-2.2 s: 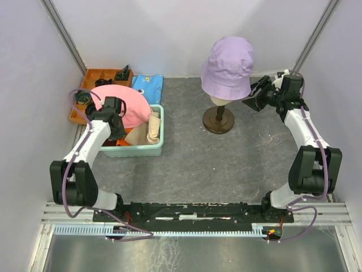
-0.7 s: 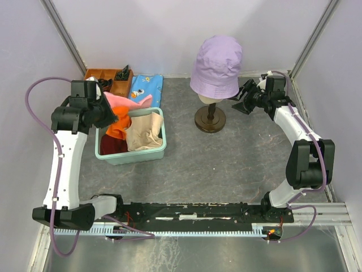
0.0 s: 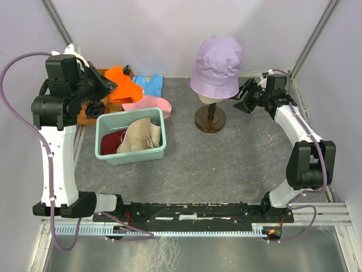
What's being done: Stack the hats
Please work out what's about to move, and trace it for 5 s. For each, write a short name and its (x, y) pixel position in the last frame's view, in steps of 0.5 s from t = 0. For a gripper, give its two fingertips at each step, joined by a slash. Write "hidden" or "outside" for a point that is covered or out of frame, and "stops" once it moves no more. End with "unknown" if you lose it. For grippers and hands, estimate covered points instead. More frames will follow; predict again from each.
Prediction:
orange bucket hat: (123, 87) (145, 60) (160, 35) (168, 25) (174, 24) (176, 25) (172, 26) (179, 25) (189, 22) (197, 21) (205, 19)
robot's left gripper: (116, 85)/(116, 85) (140, 58)/(140, 58) (155, 35)/(155, 35) (157, 17)/(157, 17) (167, 18)/(167, 18) (167, 19)/(167, 19) (166, 23)/(166, 23) (163, 24)/(164, 24) (153, 41)/(164, 38) (152, 65)/(162, 60) (153, 63)/(163, 58)
robot's right gripper: (227, 96)/(234, 105) (240, 84)/(247, 92) (245, 61)/(250, 74) (217, 30)/(211, 50) (195, 29)/(189, 50) (196, 21)/(190, 41) (194, 21)/(189, 35) (194, 7)/(194, 7) outside outside outside

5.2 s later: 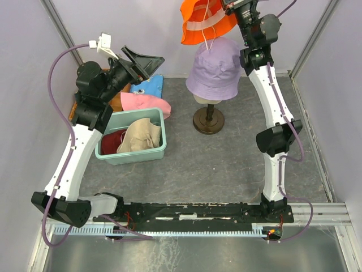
orange bucket hat: (207, 18) (203, 23) (202, 23) (203, 21) (208, 19) (232, 13) (234, 13) (217, 20) (211, 25) (211, 35) (211, 47)
robot's left gripper: (153, 63)/(163, 58) (154, 64)/(164, 58) (154, 63)/(164, 58) (153, 64)/(164, 59) (152, 66)/(163, 61) (151, 66)/(163, 61) (151, 66)/(162, 61) (151, 66)/(162, 61) (151, 67)/(163, 62) (151, 70)/(163, 65) (151, 73)/(163, 68)
robot's right gripper: outside outside outside outside outside outside outside outside (217, 7)/(217, 7) (219, 30)/(219, 30) (227, 47)/(227, 47)

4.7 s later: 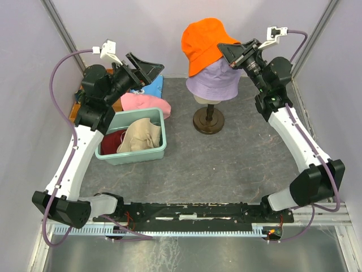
orange bucket hat: (208, 45) (214, 49) (224, 59) (222, 64) (222, 66) (219, 67) (217, 68) stops
purple bucket hat: (214, 70) (214, 70) (219, 71) (219, 76) (219, 76) (217, 76) (214, 77) stops
robot's left gripper: (151, 71)/(162, 66) (152, 74)/(164, 68) (155, 77)/(166, 71) (161, 76)/(172, 70) (163, 65)/(173, 58) (166, 66)/(175, 59) (169, 67)/(178, 60) (170, 68)/(179, 62) (167, 77)/(175, 70) (177, 81)/(187, 75) (182, 86)/(191, 79)
robot's right gripper: (220, 44)/(220, 44) (231, 54)/(231, 54) (246, 69)/(246, 69) (245, 72)/(245, 72) (244, 77)/(244, 77) (240, 78)/(240, 79) (235, 81)/(236, 83) (234, 85)/(236, 90) (234, 88)/(238, 94) (241, 93)/(245, 99) (245, 91)/(249, 97)

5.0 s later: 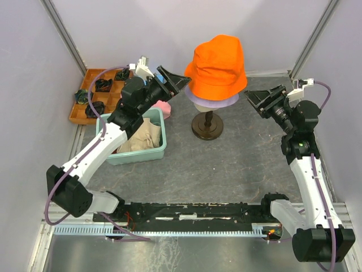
purple bucket hat: (214, 78) (214, 78) (214, 77) (214, 77) (214, 77) (214, 77) (214, 77) (209, 74) stops
robot's left gripper: (181, 86)/(190, 79) (184, 83)/(192, 75) (187, 81)/(194, 74) (184, 81)/(189, 76) (186, 76)/(188, 71) (188, 77)/(190, 71) (191, 75)/(191, 74) (185, 67)/(185, 67) (190, 61)/(190, 61) stops
robot's right gripper: (245, 91)/(249, 97) (246, 90)/(250, 97) (246, 90)/(250, 97) (246, 89)/(250, 96) (246, 89)/(250, 96) (247, 89)/(250, 96) (246, 89)/(250, 96) (252, 84)/(258, 93) (253, 70)/(253, 79) (250, 67)/(247, 76) (239, 69)/(236, 77)

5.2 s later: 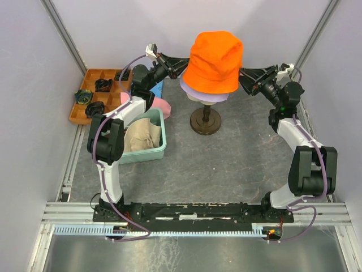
orange bucket hat: (214, 63) (212, 64) (210, 69) (208, 72) (208, 72) (208, 72) (208, 72) (208, 72) (208, 72) (208, 71) (210, 64)
purple bucket hat: (208, 73) (208, 73) (206, 77) (205, 79) (205, 79) (205, 79) (205, 79) (205, 79) (205, 79) (205, 79) (209, 72)
robot's left gripper: (192, 60)/(192, 60) (188, 64)/(188, 64) (184, 70)/(184, 70) (182, 74)/(182, 74) (180, 71)/(179, 68) (160, 70)/(159, 64) (179, 99)/(178, 92) (196, 103)/(198, 94) (197, 96)/(198, 87) (196, 92)/(196, 89) (186, 81)/(186, 81)
robot's right gripper: (239, 69)/(237, 76) (239, 73)/(239, 73) (237, 82)/(237, 82) (237, 83)/(237, 83) (235, 86)/(235, 90) (235, 89)/(236, 95) (243, 90)/(244, 96) (252, 84)/(252, 91) (254, 81)/(254, 88) stops

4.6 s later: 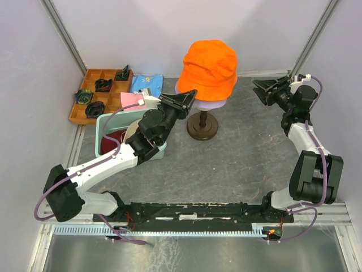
orange bucket hat: (208, 71) (211, 62) (214, 59) stops
purple bucket hat: (205, 79) (210, 70) (213, 66) stops
mannequin head stand: (204, 102) (206, 94) (209, 89) stops
robot's left gripper: (195, 91)/(195, 90) (186, 78)/(186, 78) (195, 72)/(195, 72) (190, 68)/(190, 68) (191, 65)/(191, 65) (191, 64)/(191, 64) (191, 64)/(191, 64) (190, 66)/(190, 66) (188, 70)/(188, 70) (187, 73)/(187, 70) (176, 71)/(176, 65)
robot's right gripper: (254, 81)/(254, 88) (255, 82)/(255, 89) (258, 65)/(257, 71) (261, 45)/(259, 51) (252, 49)/(251, 55) (248, 55)/(247, 62) (246, 54)/(245, 58) (244, 61)/(244, 61) (244, 63)/(244, 63) (243, 66)/(243, 68) (241, 67)/(243, 74)

